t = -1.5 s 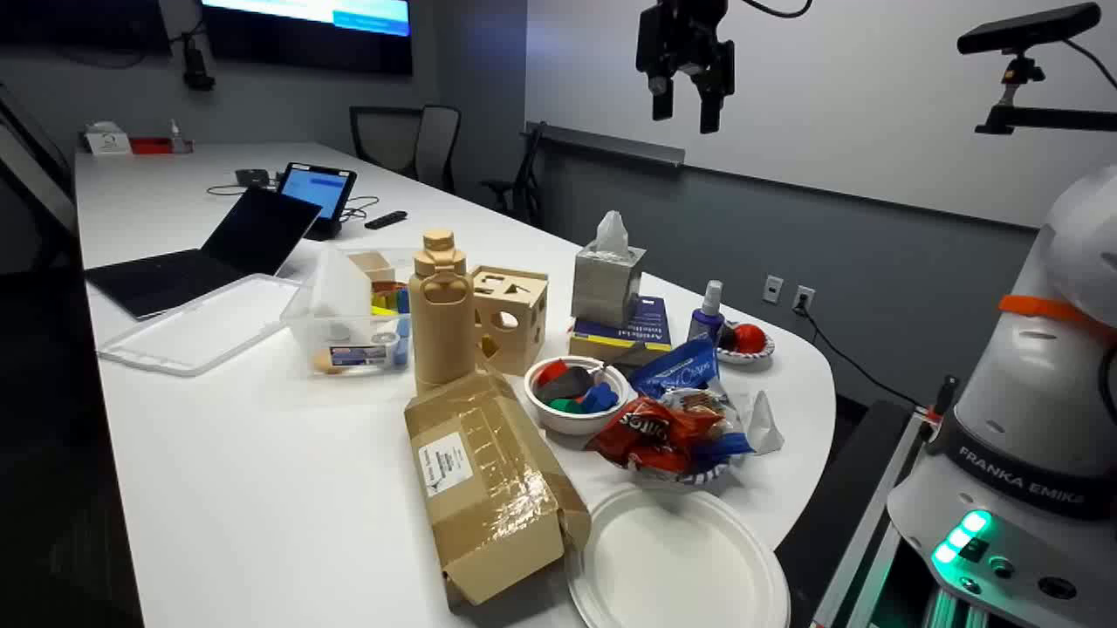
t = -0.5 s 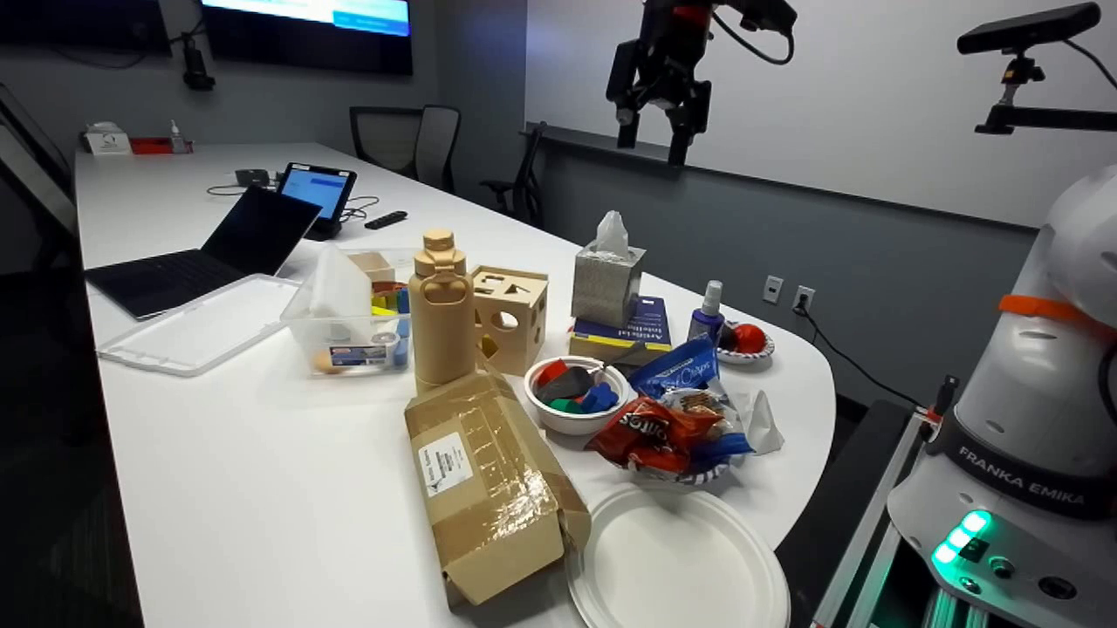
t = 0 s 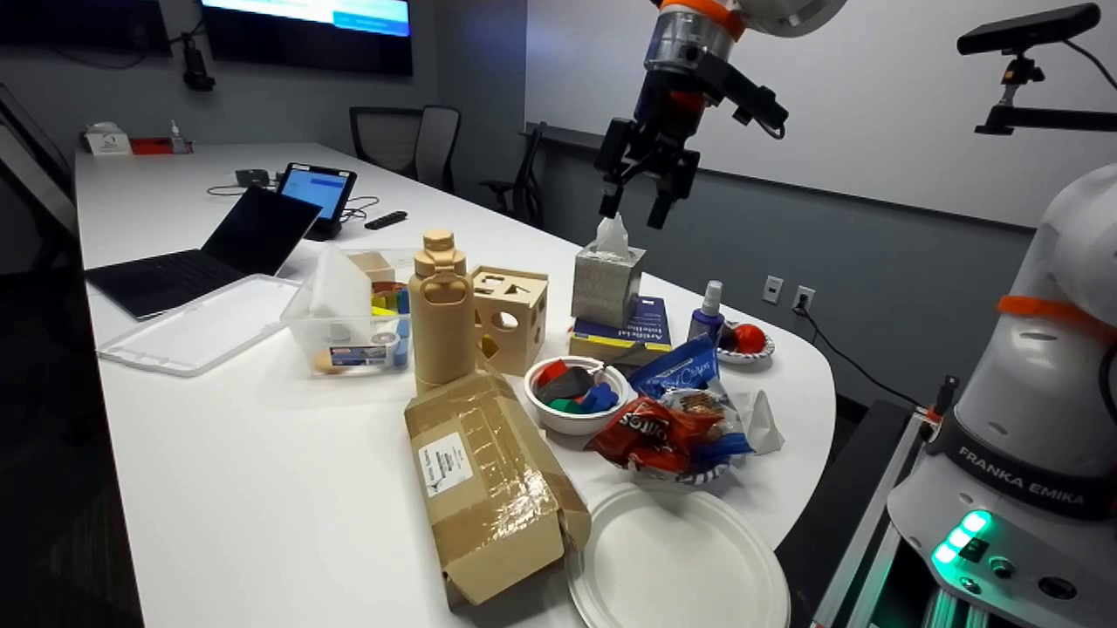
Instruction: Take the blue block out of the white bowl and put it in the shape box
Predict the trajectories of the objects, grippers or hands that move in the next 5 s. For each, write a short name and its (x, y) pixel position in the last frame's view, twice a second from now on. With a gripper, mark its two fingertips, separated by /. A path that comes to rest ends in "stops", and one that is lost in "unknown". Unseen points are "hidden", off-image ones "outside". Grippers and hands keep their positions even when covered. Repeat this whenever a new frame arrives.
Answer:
blue block: (599, 399) (599, 399) (599, 399) (599, 399) (599, 399) (599, 399) (599, 399) (595, 399) (588, 396) (583, 385) (568, 320)
gripper: (652, 227)/(609, 218) (647, 277)/(607, 279) (614, 286)/(573, 291) (620, 323)/(578, 333) (622, 349)/(581, 362) (625, 373)/(585, 389) (626, 387)/(586, 405) (614, 398)/(589, 410) (609, 398)/(592, 406) (607, 386)/(590, 394) (597, 321)/(582, 329)

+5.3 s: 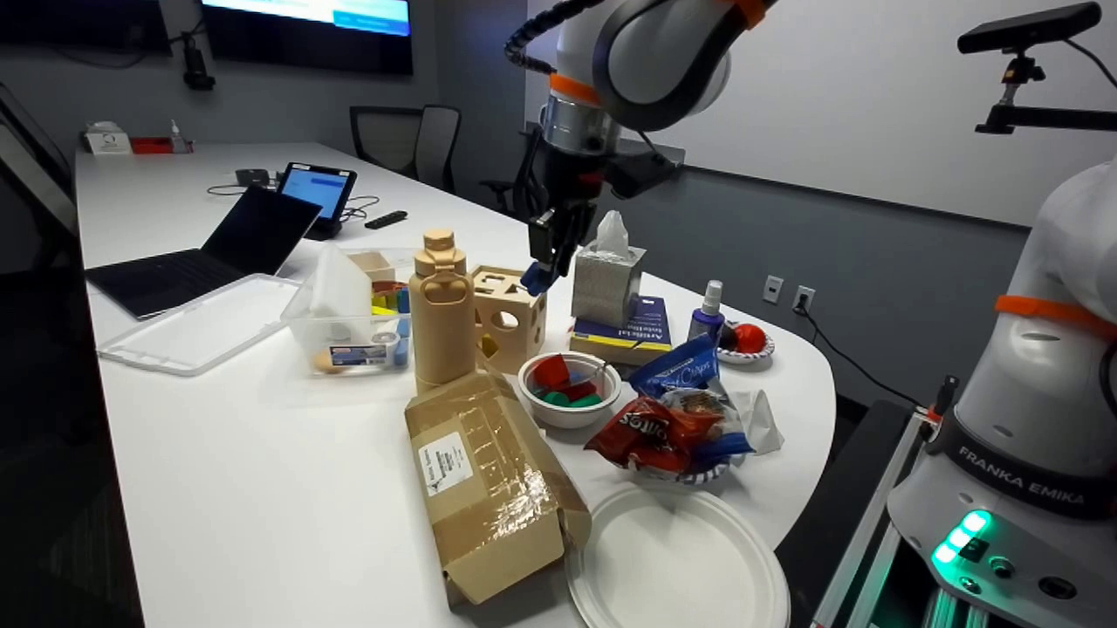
blue block: (538, 279) (505, 274) (493, 259) (487, 248) (487, 248) (488, 244) (490, 245) (491, 255) (490, 253) (492, 261) (493, 265)
gripper: (558, 274)/(545, 284) (522, 266)/(515, 279) (505, 248)/(503, 262) (500, 237)/(499, 251) (501, 236)/(498, 249) (498, 229)/(496, 242) (505, 231)/(506, 244) (503, 242)/(504, 254) (502, 238)/(503, 250) (502, 246)/(503, 258) (503, 251)/(504, 262)

